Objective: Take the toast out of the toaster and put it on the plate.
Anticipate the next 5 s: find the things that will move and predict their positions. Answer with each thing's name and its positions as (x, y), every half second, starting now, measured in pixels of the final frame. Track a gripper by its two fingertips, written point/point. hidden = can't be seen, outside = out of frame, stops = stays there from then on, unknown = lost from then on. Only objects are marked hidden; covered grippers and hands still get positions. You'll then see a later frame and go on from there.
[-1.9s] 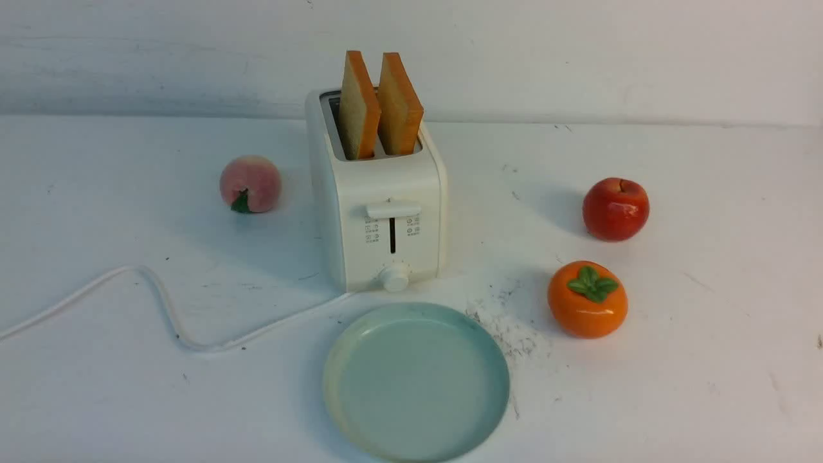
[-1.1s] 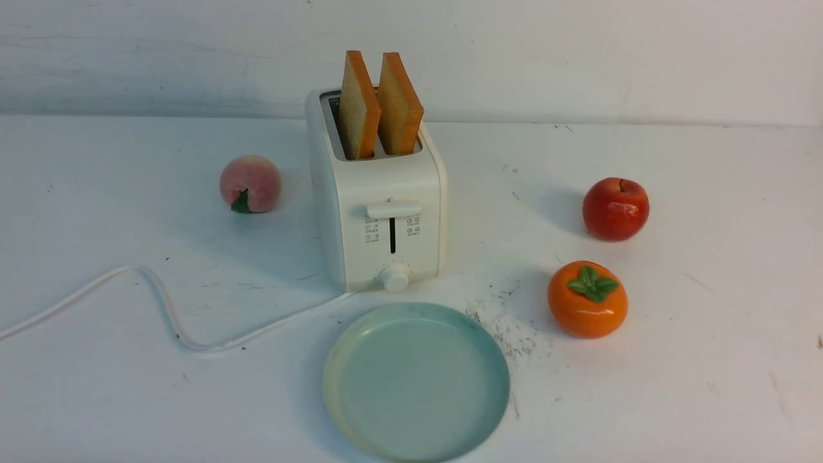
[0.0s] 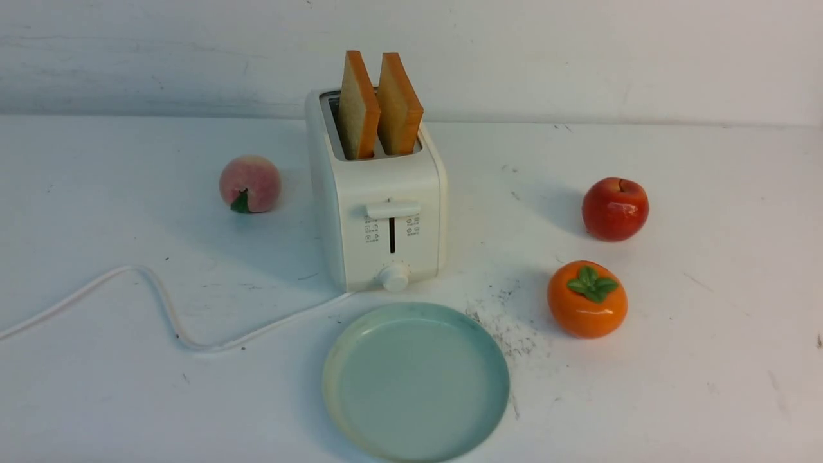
toast slice: (400, 107) (400, 107) (400, 107) (400, 107) (400, 107) (400, 107) (400, 107) (400, 107) (402, 106) (549, 37) (677, 154)
robot's left gripper: outside outside/(28, 442) (31, 453)/(16, 427) outside (46, 262)/(46, 262) (193, 360)/(193, 360) (195, 407)/(195, 407) (195, 408)/(195, 408) (195, 408)/(196, 408) (195, 408)/(196, 408) (195, 422)/(197, 421)
robot's right gripper: outside outside outside outside (819, 291)/(820, 291) (536, 279)/(538, 279) (411, 89)/(422, 88) (389, 80)/(425, 74) (398, 115)/(422, 109) outside outside

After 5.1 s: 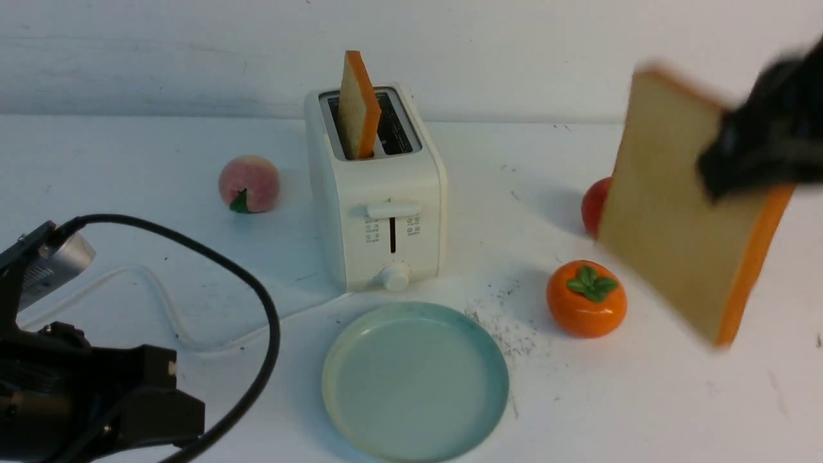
toast slice: (696, 205) (503, 314) (414, 351) (401, 381) (418, 388) stops
robot's left gripper: (195, 422)/(198, 421) (194, 421)/(199, 419) (193, 418)/(199, 416) (192, 419)/(200, 416) (188, 406)/(197, 403) (210, 336)/(219, 331) (222, 331)/(231, 326) (232, 337)/(242, 331) (254, 166)/(263, 158) (339, 119)/(339, 118) (353, 97)/(385, 100)
robot's right gripper: (706, 152)/(724, 147) (492, 319)/(504, 322) (428, 327)/(438, 328) (397, 378)/(425, 374) (494, 248)/(549, 223) (813, 80)/(814, 80) outside (468, 337)/(468, 337) outside outside outside

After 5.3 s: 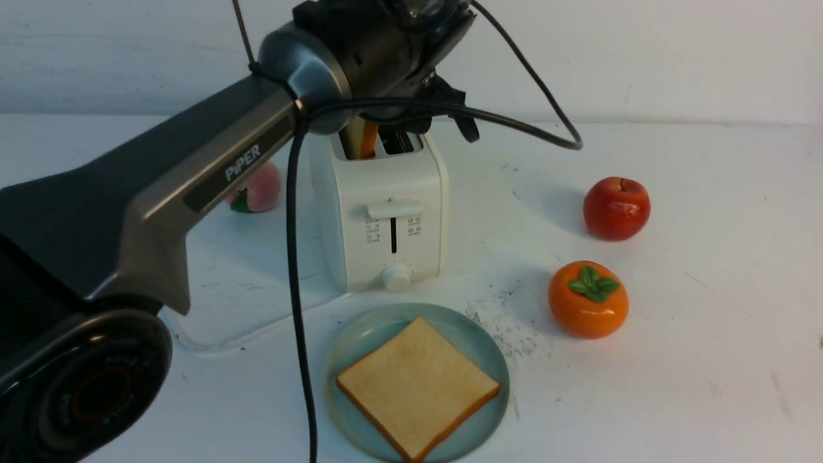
toast slice: (359, 108) hidden hidden (359, 108) (359, 106) (321, 44) (300, 103) (318, 320) (363, 333) (384, 346) (405, 359)
robot's left gripper: (346, 110)/(394, 119) (349, 121)/(390, 131) (349, 127)/(386, 138) (334, 109)/(371, 120) (344, 122)/(360, 125) (319, 18)/(333, 20) outside (296, 314)/(311, 318) (384, 253)/(397, 261) (379, 301)/(390, 309) (383, 328)/(394, 337)

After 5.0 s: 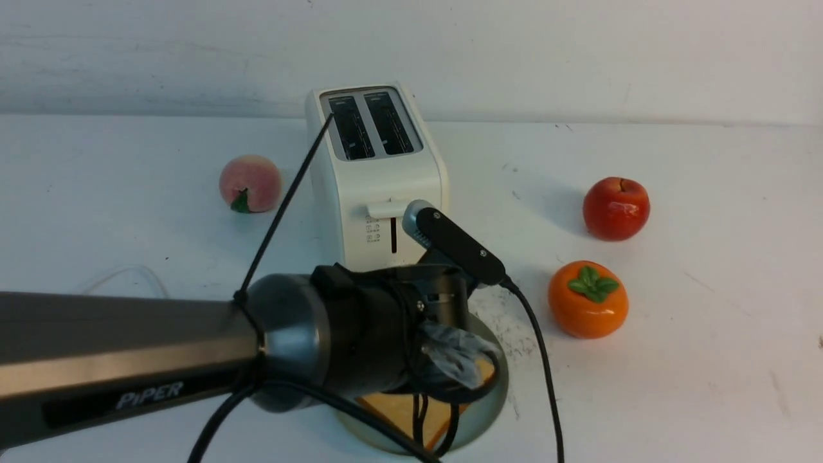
robot's left gripper: (383, 328)/(394, 337) (373, 339)/(403, 358) (365, 348)/(420, 374) (390, 405)/(457, 407) (438, 300)/(455, 305) (476, 253)/(476, 253) (496, 266)/(496, 266) (496, 268)/(496, 268) (506, 277)/(506, 277) (503, 266)/(505, 267) (483, 246)/(487, 248)

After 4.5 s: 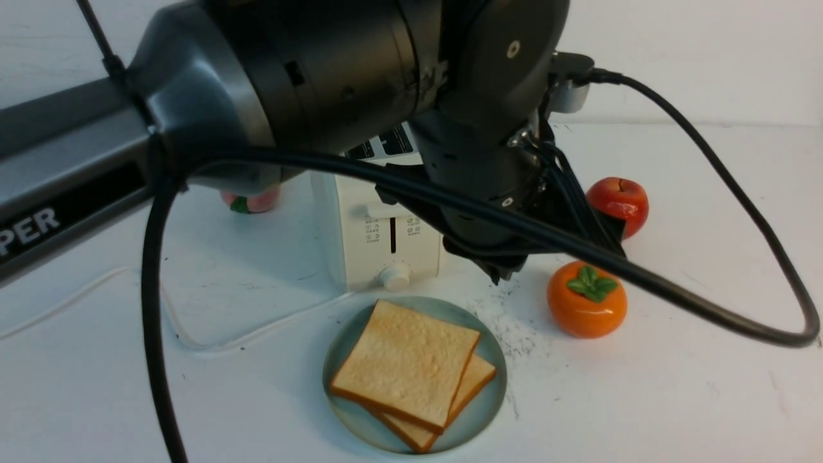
robot's left gripper: (503, 266)/(505, 267) (483, 246)/(487, 248) (459, 246)/(464, 247) (421, 158)/(427, 160) (405, 127)/(411, 129) (410, 133)/(419, 135) (397, 102)/(406, 104) (147, 71)/(161, 73) outside outside outside

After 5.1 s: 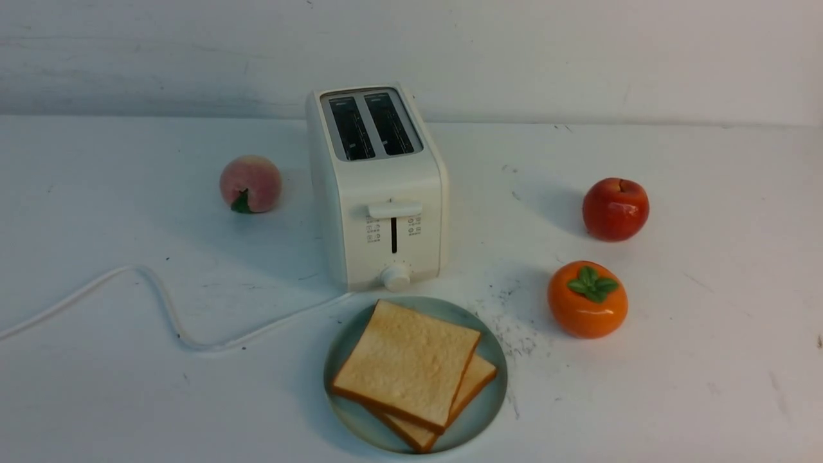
robot's left gripper: outside (91, 454)/(91, 454) outside (20, 460)/(20, 460) outside outside stops

